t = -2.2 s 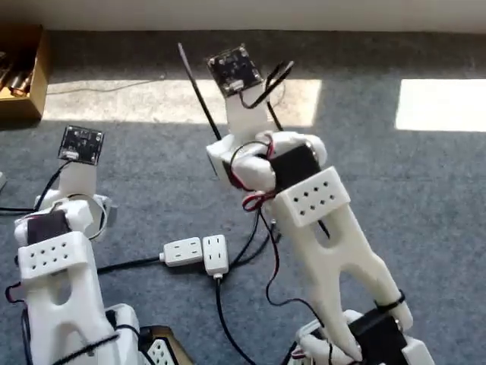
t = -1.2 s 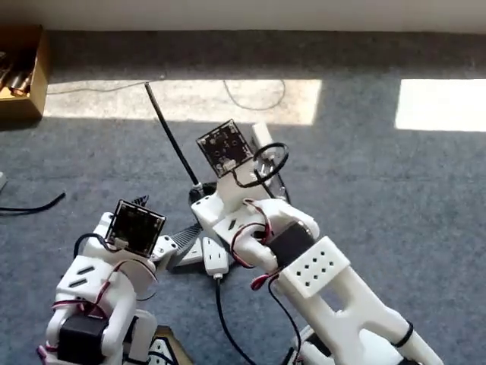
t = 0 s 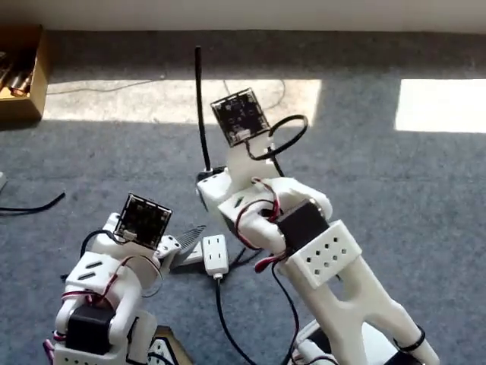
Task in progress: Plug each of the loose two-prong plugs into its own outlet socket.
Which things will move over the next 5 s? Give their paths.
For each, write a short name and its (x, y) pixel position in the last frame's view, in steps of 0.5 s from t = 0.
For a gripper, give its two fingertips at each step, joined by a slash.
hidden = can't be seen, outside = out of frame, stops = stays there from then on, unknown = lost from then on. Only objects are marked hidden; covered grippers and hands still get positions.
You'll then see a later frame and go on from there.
white two-prong plug with black cord: (210, 180) (199, 200) (205, 214) (221, 208) hidden hidden hidden (213, 238) hidden hidden hidden
left gripper: (152, 201)/(206, 226) (151, 194)/(201, 222) (148, 191)/(199, 218) (110, 192)/(159, 193) (78, 188)/(125, 192) (47, 187)/(92, 190) (18, 189)/(59, 189) (0, 190)/(39, 188) (0, 190)/(39, 188) (0, 191)/(41, 189) (10, 178)/(52, 174)
right gripper: (200, 177)/(215, 170) (193, 201)/(205, 193) (203, 221)/(212, 211) (220, 215)/(229, 206) (213, 242)/(223, 235) (210, 250)/(221, 243) (209, 244)/(220, 239) (209, 242)/(221, 237) (210, 245)/(222, 240) (213, 248)/(226, 243) (214, 233)/(230, 226)

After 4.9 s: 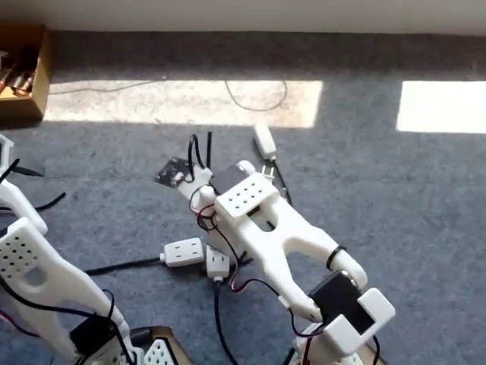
white two-prong plug with black cord: hidden (213, 240) (213, 240) hidden hidden hidden (198, 131) (69, 111) hidden (19, 175) (50, 176)
white outlet socket with black cord: (218, 260) (216, 259) (216, 259) hidden (214, 259) (221, 255) (198, 168) (68, 135) hidden (12, 194) (31, 189)
white outlet socket with black cord: (182, 252) (182, 252) (182, 252) (182, 252) hidden hidden (170, 249) stops
white two-prong plug with black cord: (279, 207) (279, 207) (279, 207) (279, 207) (279, 207) (279, 207) (271, 193) stops
left gripper: (2, 181)/(43, 176) (42, 167)/(88, 167) (150, 221)/(191, 241) (190, 260)/(221, 287) (201, 262)/(238, 286) (210, 255)/(230, 268) (179, 189)/(192, 205) (53, 166)/(70, 176) outside outside (37, 191)/(57, 186)
right gripper: (213, 249)/(225, 243) (222, 171)/(251, 157) (355, 209)/(384, 209) (334, 255)/(357, 253) (331, 257)/(354, 255) (330, 257)/(353, 255) (328, 256)/(351, 255) (327, 256)/(350, 255) (324, 257)/(346, 255) (323, 257)/(346, 255) (329, 257)/(352, 255)

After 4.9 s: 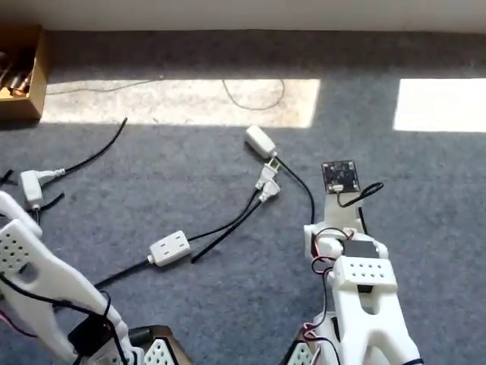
white two-prong plug with black cord: (270, 190) (270, 190) hidden (279, 202) (279, 202) (279, 202) (279, 202) (279, 202) (279, 202) (278, 206) (277, 208)
left gripper: (0, 194)/(17, 183) (185, 179)/(217, 196) (229, 211)/(251, 228) (239, 187)/(252, 199) (153, 169)/(168, 173) (118, 175)/(131, 177) (112, 174)/(125, 176) stops
right gripper: (323, 257)/(346, 255) (351, 255)/(374, 258) (347, 255)/(370, 257) (345, 255)/(368, 257) (308, 228)/(332, 234) (258, 217)/(284, 224) (264, 214)/(289, 217) (267, 208)/(290, 216) (272, 206)/(292, 215) (271, 207)/(287, 214) (270, 208)/(283, 213)

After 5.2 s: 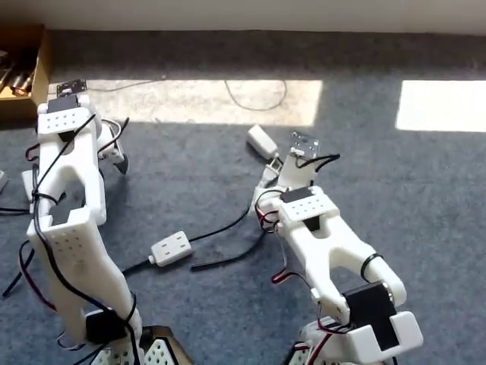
white two-prong plug with black cord: (277, 208) (277, 208) (269, 237) (262, 202) (240, 198) (217, 194) (210, 206) (212, 232) (201, 251) hidden (226, 244)
left gripper: (112, 174)/(125, 175) (112, 174)/(125, 175) (112, 174)/(126, 174) (119, 164)/(135, 167) (111, 181)/(134, 183) (102, 197)/(132, 200) (112, 201)/(155, 210) (137, 196)/(188, 215) (152, 198)/(201, 224) (153, 195)/(203, 222) (109, 190)/(159, 194)
right gripper: (270, 208)/(283, 213) (270, 209)/(283, 214) (262, 241)/(275, 238) (256, 208)/(268, 202) (234, 207)/(246, 200) (213, 206)/(224, 198) (207, 218)/(218, 210) (207, 243)/(218, 234) (194, 260)/(204, 249) (201, 211)/(222, 218) (226, 252)/(235, 243)

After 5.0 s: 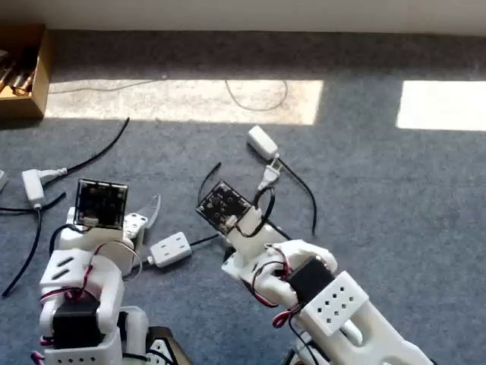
white two-prong plug with black cord: (226, 244) (219, 242) (218, 242) (218, 243) (217, 234) (213, 184) (229, 184) (233, 198) (226, 198) (219, 194) (218, 194)
left gripper: (109, 190)/(159, 194) (82, 181)/(131, 182) (53, 184)/(95, 183) (23, 187)/(58, 184) (1, 186)/(32, 181) (5, 164)/(44, 160) (85, 160)/(128, 163) (142, 186)/(196, 207) (161, 200)/(221, 234) (165, 197)/(222, 233) (167, 196)/(224, 234)
right gripper: (226, 252)/(235, 243) (214, 249)/(227, 240) (215, 250)/(227, 241) (215, 250)/(227, 242) (214, 240)/(225, 232) (206, 187)/(218, 178) (221, 181)/(235, 174) (225, 194)/(240, 189) (217, 196)/(232, 190) (209, 193)/(225, 186) (209, 193)/(224, 186)

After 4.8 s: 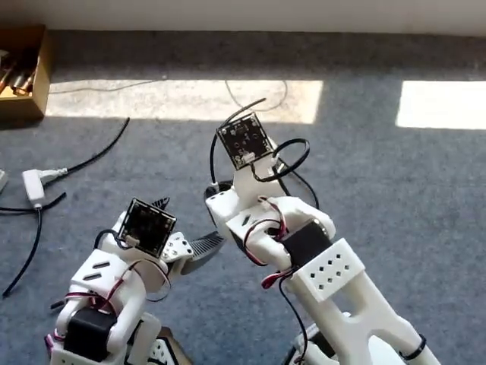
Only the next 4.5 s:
white two-prong plug with black cord: (217, 192) (218, 196) (225, 195) (212, 205) (215, 203) (219, 201) (215, 208) (217, 211) hidden hidden
left gripper: (169, 198)/(226, 236) (165, 193)/(221, 231) (164, 197)/(224, 231) (163, 193)/(218, 231) (170, 199)/(224, 238) (173, 202)/(229, 242) (157, 188)/(215, 225) (149, 187)/(208, 220) (98, 177)/(168, 196) (68, 171)/(144, 182)
right gripper: (208, 191)/(223, 184) (209, 197)/(225, 188) (216, 194)/(231, 187) (203, 204)/(218, 196) (205, 202)/(221, 194) (211, 201)/(226, 192) (211, 215)/(224, 204) (218, 222)/(230, 211) (229, 233)/(240, 223) (235, 240)/(247, 230)

